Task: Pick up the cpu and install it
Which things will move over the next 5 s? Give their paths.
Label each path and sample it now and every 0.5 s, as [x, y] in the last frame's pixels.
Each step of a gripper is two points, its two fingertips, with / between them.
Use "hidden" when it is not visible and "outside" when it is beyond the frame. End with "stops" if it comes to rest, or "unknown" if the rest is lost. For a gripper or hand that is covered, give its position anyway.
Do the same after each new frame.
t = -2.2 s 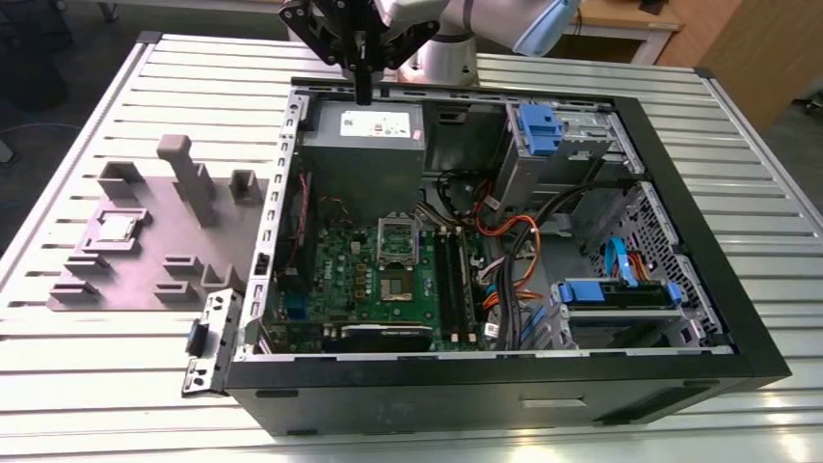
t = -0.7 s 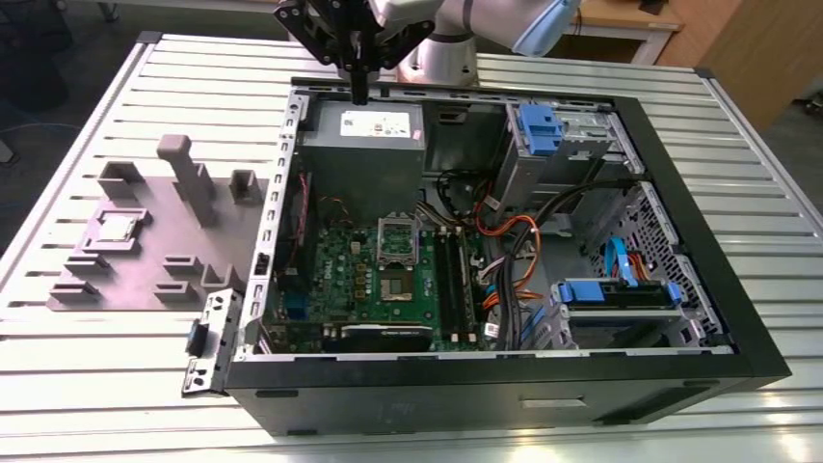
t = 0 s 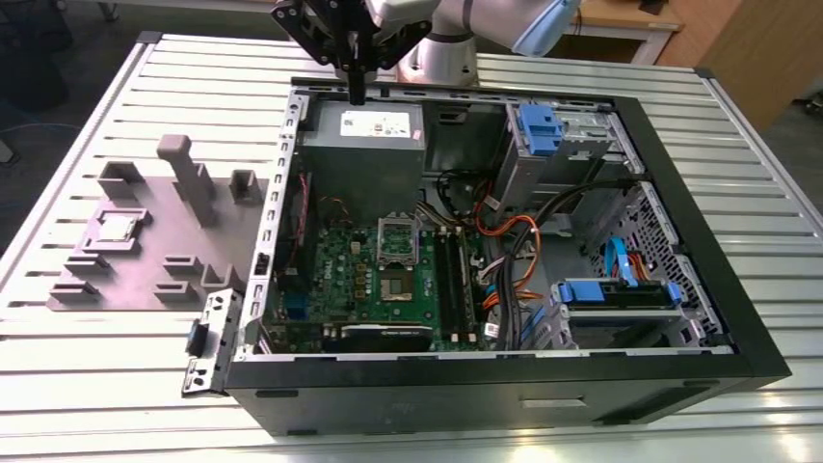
gripper: [361, 104]/[360, 104] [359, 104]/[359, 104] [358, 104]/[358, 104] [357, 104]/[356, 104] [355, 104]/[355, 104] [354, 105]/[354, 105] [353, 105]/[352, 105] [352, 105]/[351, 105] [350, 105]/[349, 105] [348, 105]/[348, 105] [343, 106]/[342, 106]

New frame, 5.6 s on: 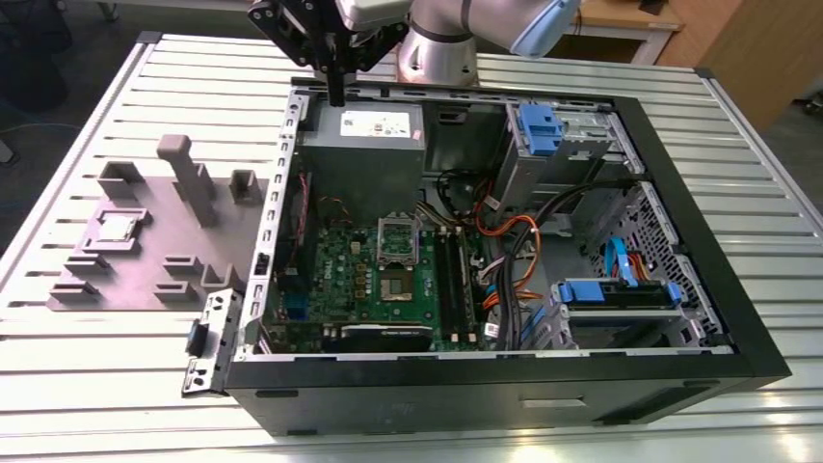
gripper: [341, 106]/[341, 106] [340, 106]/[339, 106] [339, 106]/[338, 106] [338, 106]/[337, 106] [336, 106]/[336, 106] [333, 106]/[332, 106] [332, 106]/[331, 106] [331, 106]/[330, 106] stops

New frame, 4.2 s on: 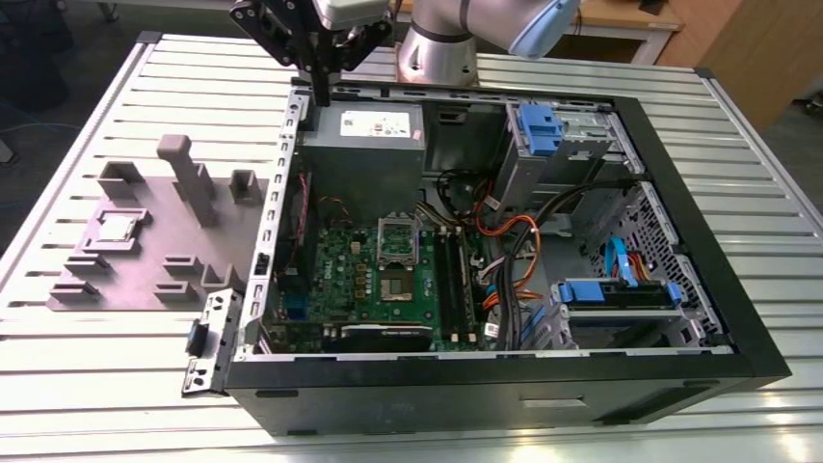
gripper: [327, 106]/[327, 106] [326, 106]/[325, 106] [324, 106]/[323, 106] [322, 106]/[321, 106] [320, 106]/[320, 106] [319, 106]/[319, 106] [318, 106]/[318, 106] [317, 106]/[316, 106] stops

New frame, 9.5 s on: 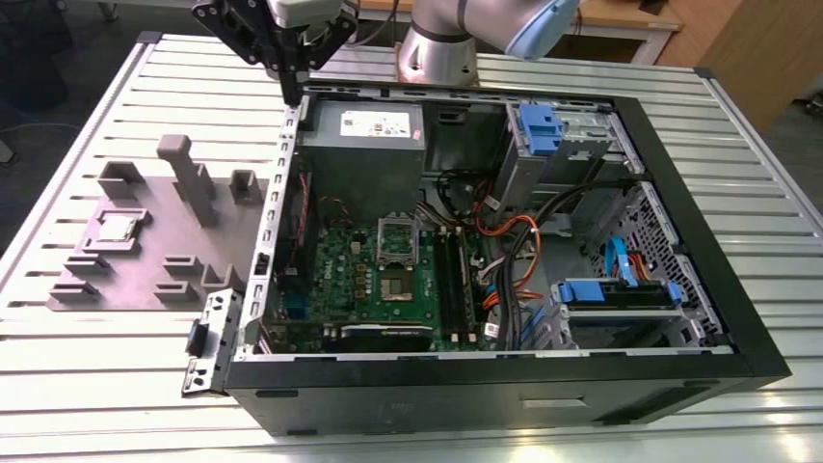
gripper: [298, 105]/[297, 105] [296, 105]/[295, 105] [294, 105]/[293, 105] [292, 105]/[291, 105] [287, 105]/[287, 105] [284, 106]/[283, 106] [280, 106]/[280, 106] [277, 106]/[276, 106] [272, 106]/[271, 106] [266, 106]/[266, 106] [261, 106]/[260, 106]

